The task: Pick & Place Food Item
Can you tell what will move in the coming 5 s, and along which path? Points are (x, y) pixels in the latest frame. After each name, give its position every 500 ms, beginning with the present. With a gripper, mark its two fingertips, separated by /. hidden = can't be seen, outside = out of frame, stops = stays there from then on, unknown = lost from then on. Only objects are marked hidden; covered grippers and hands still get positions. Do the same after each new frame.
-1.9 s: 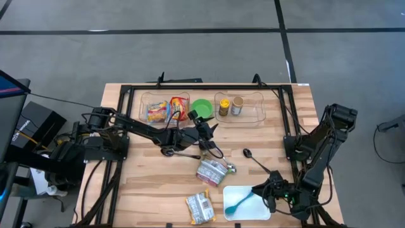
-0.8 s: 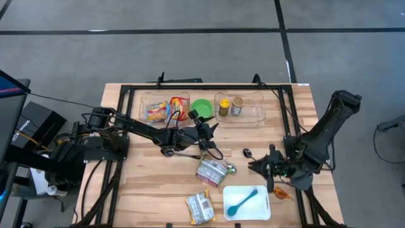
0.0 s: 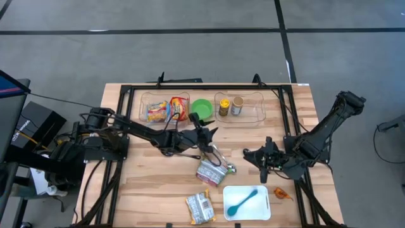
robot's left gripper: (215, 121)/(217, 127) (204, 140)/(203, 148) (188, 145)/(187, 151) (189, 148)/(189, 155) (192, 146)/(192, 152) (194, 143)/(194, 155) (197, 145)/(197, 157) (202, 146)/(203, 158) (203, 146)/(204, 157) stops

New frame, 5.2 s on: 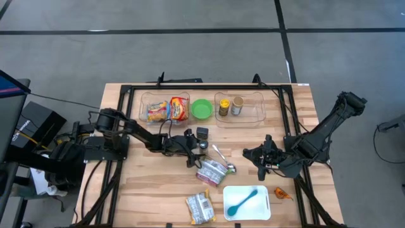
black-lidded spice jar: (204, 147) (204, 147) (204, 147) (204, 147) (204, 147) (203, 145) (205, 144) (208, 144) (210, 143) (214, 144) (217, 145)
robot's left gripper: (204, 143)/(205, 155) (207, 145)/(209, 156) (207, 144)/(208, 154) (207, 145)/(208, 152) (207, 145)/(208, 152) (207, 145)/(208, 152) (202, 140)/(203, 147) (203, 139)/(203, 146) (216, 143)/(216, 151) (222, 147)/(221, 154) (222, 148)/(221, 155)
robot's right gripper: (243, 154)/(244, 152) (244, 154)/(244, 152) (244, 154)/(244, 152) (244, 154)/(244, 152) (244, 154)/(244, 152) (244, 154)/(244, 152) (244, 154)/(244, 152) (243, 153)/(244, 151) (241, 144)/(242, 142) (240, 146)/(241, 144) (235, 150)/(236, 146)

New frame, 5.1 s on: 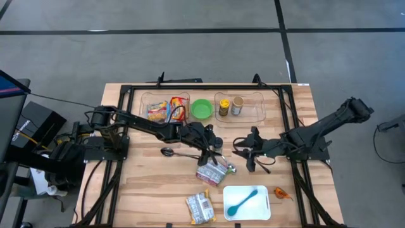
robot's right gripper: (233, 151)/(234, 145) (226, 153)/(229, 139) (223, 151)/(225, 138) (220, 151)/(221, 137) (217, 153)/(218, 140) (216, 152)/(217, 138) (215, 153)/(217, 139) (214, 153)/(215, 140) stops

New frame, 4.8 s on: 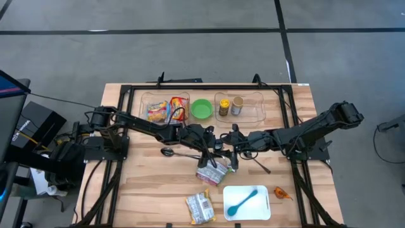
black-lidded spice jar: (218, 147) (218, 147) (218, 147) (222, 145) (232, 133) (239, 118) (243, 110) (245, 110) (241, 110) (235, 111) (235, 112)
robot's left gripper: (223, 149)/(222, 157) (223, 149)/(222, 157) (222, 146)/(220, 161) (215, 144)/(213, 158) (210, 141)/(209, 155) (211, 138)/(210, 151) stops
robot's right gripper: (214, 151)/(215, 142) (214, 151)/(215, 142) (214, 151)/(215, 143) (217, 150)/(218, 141) (228, 139)/(230, 130) (234, 120)/(239, 113) (239, 108)/(245, 103) (241, 107)/(248, 104) (235, 108)/(242, 106) (230, 109)/(238, 107) (231, 110)/(238, 108)

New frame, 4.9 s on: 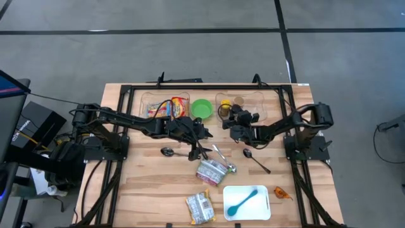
robot's right gripper: (231, 110)/(238, 108) (230, 110)/(239, 108) (230, 110)/(239, 108) (230, 110)/(239, 108) (230, 110)/(239, 108) (229, 111)/(237, 109) (229, 111)/(237, 109) (229, 111)/(237, 109) (225, 112)/(239, 108) (223, 113)/(236, 108) (225, 110)/(240, 101)

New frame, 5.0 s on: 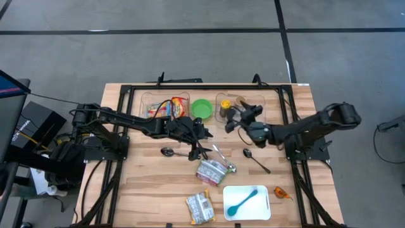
robot's left gripper: (213, 137)/(212, 150) (213, 137)/(212, 150) (210, 139)/(209, 152) (190, 140)/(192, 152) (190, 132)/(194, 143) (194, 131)/(197, 142) (195, 129)/(198, 140) (199, 130)/(201, 142) (199, 134)/(202, 146) (196, 134)/(201, 145) (198, 133)/(204, 143)
robot's right gripper: (225, 110)/(240, 101) (232, 123)/(245, 110) (230, 153)/(237, 136) stops

